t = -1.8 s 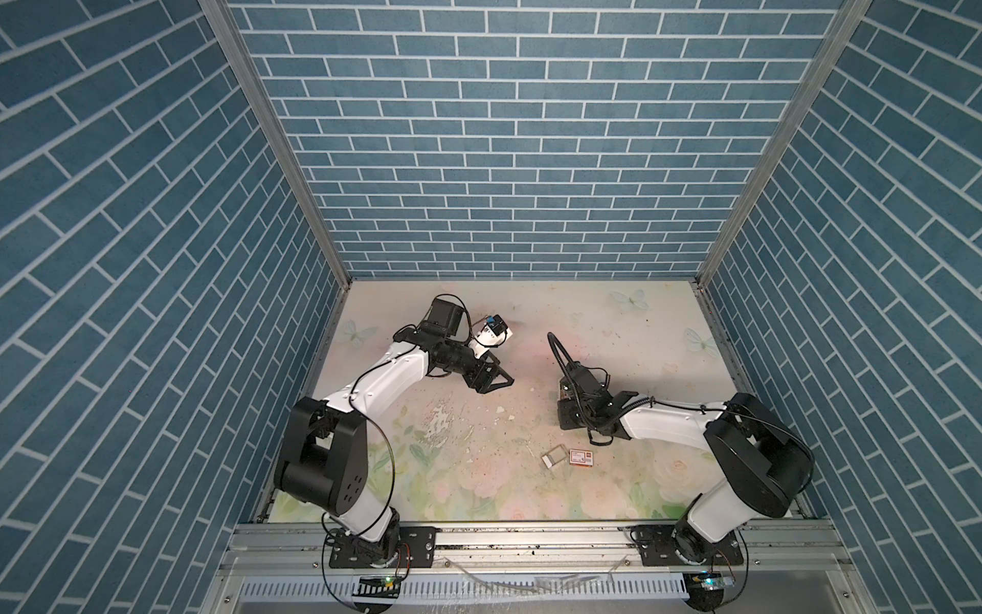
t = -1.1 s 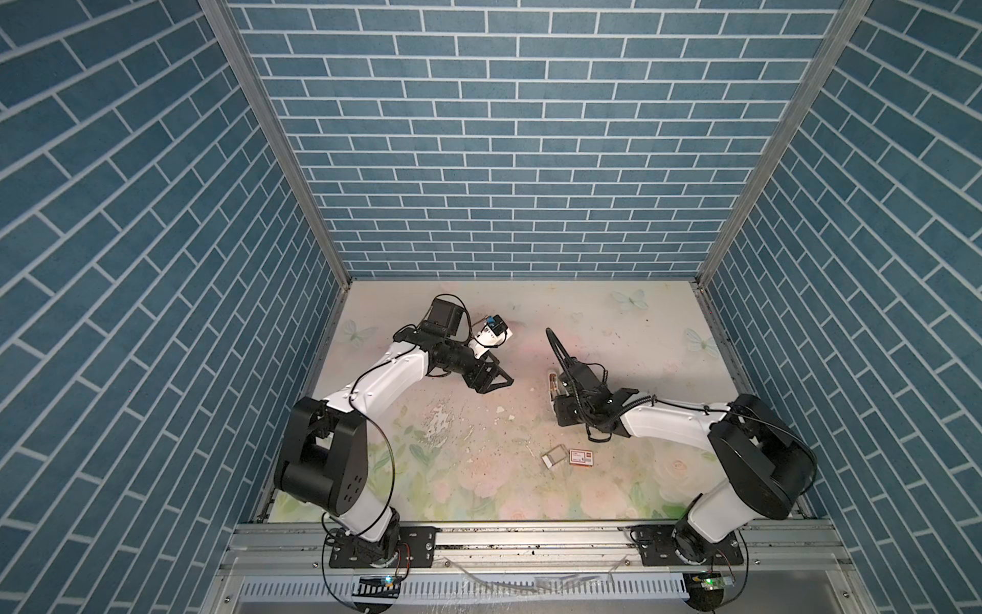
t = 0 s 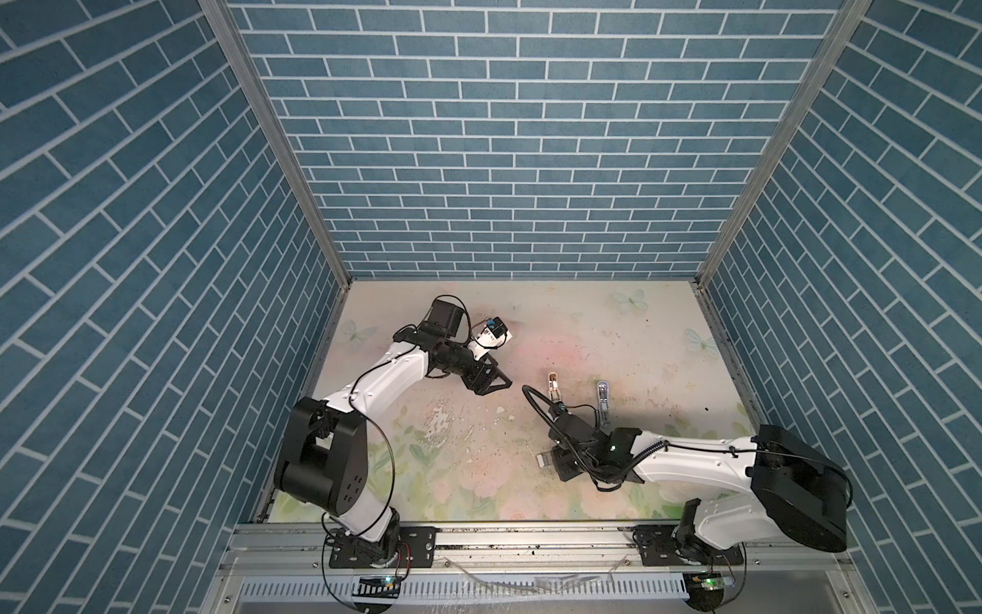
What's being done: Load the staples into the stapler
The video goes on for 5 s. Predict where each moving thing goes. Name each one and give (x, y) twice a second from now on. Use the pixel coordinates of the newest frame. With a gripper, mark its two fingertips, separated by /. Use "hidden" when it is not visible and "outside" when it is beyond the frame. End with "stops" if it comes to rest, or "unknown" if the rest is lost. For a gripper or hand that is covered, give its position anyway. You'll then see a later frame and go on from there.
robot's right gripper: (553, 458)/(562, 454) (554, 452)/(563, 448) (547, 456)/(553, 452) (542, 457)/(548, 454) (538, 460)/(545, 457) (535, 460)/(542, 457) (534, 458)/(539, 456) (538, 457)/(546, 453) stops

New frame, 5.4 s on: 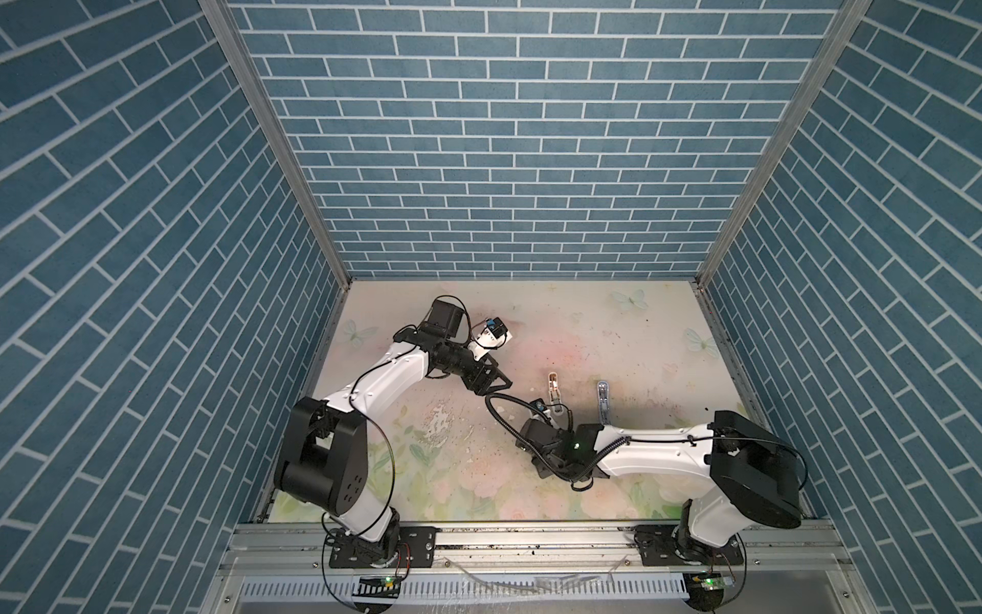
robot's right gripper: (543, 450)/(547, 448) (546, 443)/(550, 441) (566, 412)/(570, 411) (587, 403)/(591, 403) (601, 404)/(605, 404) stops

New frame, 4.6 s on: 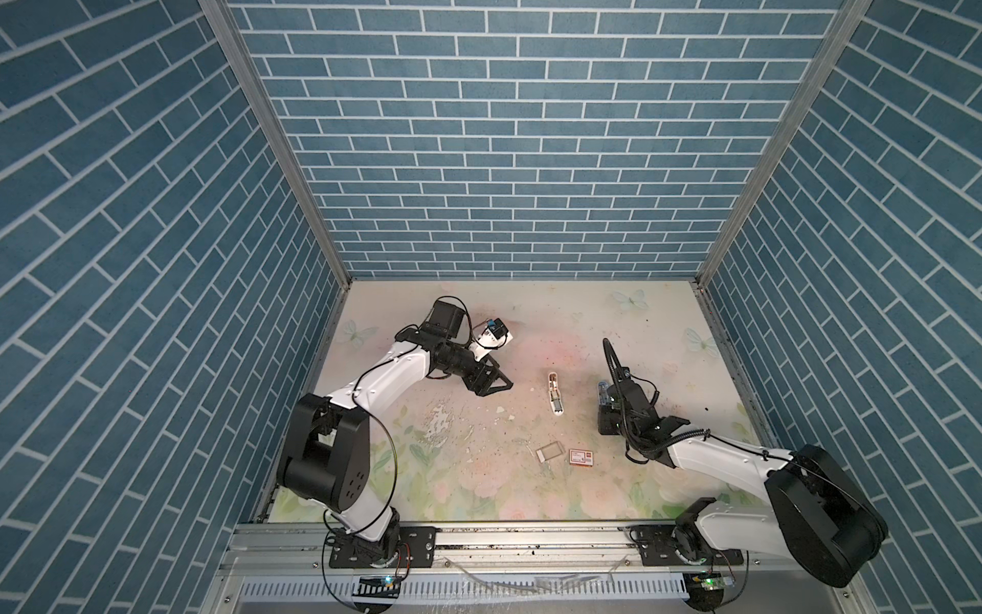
pink stapler: (555, 391) (555, 391) (555, 391) (555, 391) (555, 391) (555, 391) (555, 391) (555, 391) (554, 391) (540, 395) (525, 405)
robot's left gripper: (498, 368)/(511, 386) (498, 368)/(511, 386) (498, 368)/(511, 386) (498, 368)/(511, 386) (498, 368)/(511, 386) (495, 364)/(508, 384) (481, 353)/(494, 374) (483, 354)/(494, 375) (483, 355)/(494, 376) (483, 355)/(494, 376) (463, 343)/(475, 362)
robot's right gripper: (604, 409)/(608, 409) (604, 410)/(608, 410) (603, 411)/(610, 411) (603, 412)/(612, 412) (600, 392)/(612, 392) (577, 393)/(591, 391) (550, 398)/(564, 394) (549, 403)/(564, 399) (546, 401)/(558, 397) (538, 404)/(546, 400) (517, 419)/(527, 411)

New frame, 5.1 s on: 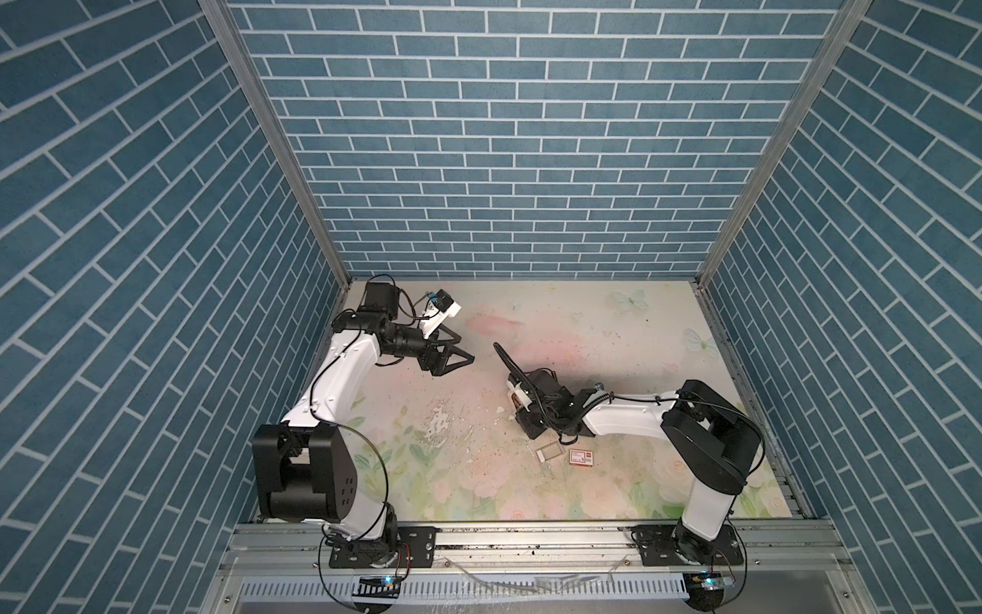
robot's left gripper: (460, 339)/(472, 359) (459, 344)/(470, 364) (456, 347)/(468, 366) (461, 353)/(472, 373) (471, 370)/(479, 393) (482, 390)/(487, 416) (485, 400)/(489, 427) (488, 400)/(491, 427) (491, 399)/(492, 426) (497, 398)/(498, 424) (500, 400)/(500, 424)
robot's right gripper: (517, 420)/(527, 411) (518, 419)/(530, 409) (527, 433)/(531, 431) (526, 435)/(529, 433) (532, 427)/(536, 425) (538, 423)/(544, 421) (553, 425)/(559, 424) (554, 417)/(562, 417) (546, 411)/(553, 411) stops

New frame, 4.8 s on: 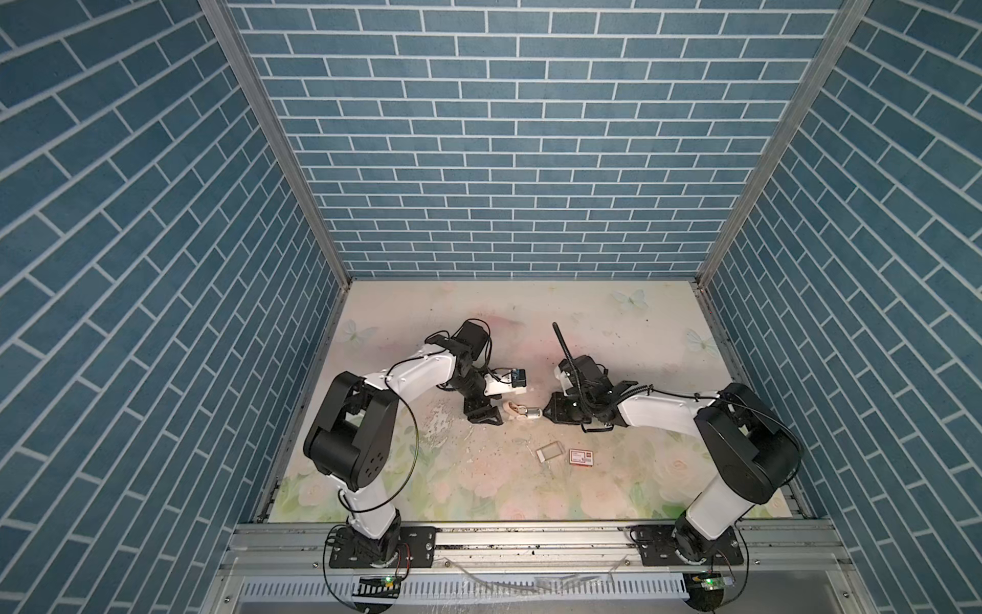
robot's left gripper: (500, 399)/(500, 424) (501, 400)/(501, 424) (502, 399)/(502, 421) (506, 398)/(505, 418) (509, 404)/(509, 415) (514, 401)/(513, 410) (522, 400)/(522, 408) (530, 400)/(530, 409) (530, 402)/(529, 411) (535, 404)/(534, 412) (541, 409)/(540, 417)
robot's right gripper: (544, 412)/(551, 413) (541, 408)/(548, 409) (540, 409)/(546, 410) (540, 409)/(544, 409) (540, 409)/(543, 409) (540, 409)/(543, 409) (539, 409)/(542, 409) (537, 406)/(540, 407) (543, 404)/(545, 404) (562, 403)/(564, 404) (586, 389)/(588, 390)

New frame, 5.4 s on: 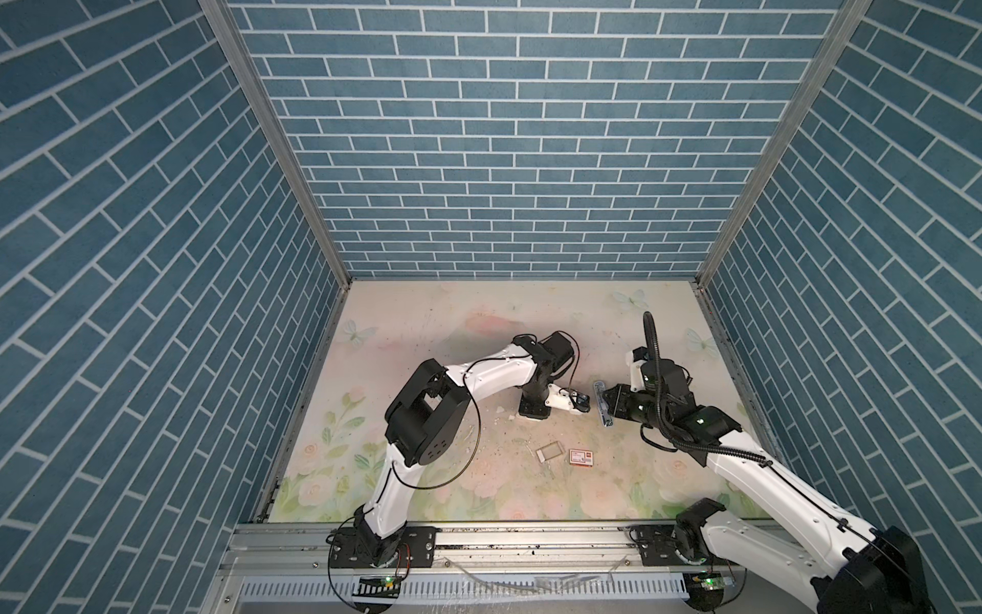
robot's left gripper: (541, 411)/(540, 419) (541, 412)/(539, 420) (541, 412)/(539, 420) (540, 411)/(539, 419) (534, 412)/(533, 421) (532, 413)/(529, 428) (531, 397)/(527, 423) (513, 377)/(514, 412) (511, 385)/(513, 422) stops
robot's right gripper: (604, 394)/(606, 394) (608, 403)/(610, 404) (611, 407)/(614, 407) (614, 406)/(616, 407) (616, 408)/(619, 409) (618, 408)/(621, 409) (613, 413)/(628, 417) (603, 419)/(621, 420) (596, 407)/(613, 407) (595, 407)/(606, 406) (590, 406)/(598, 405)

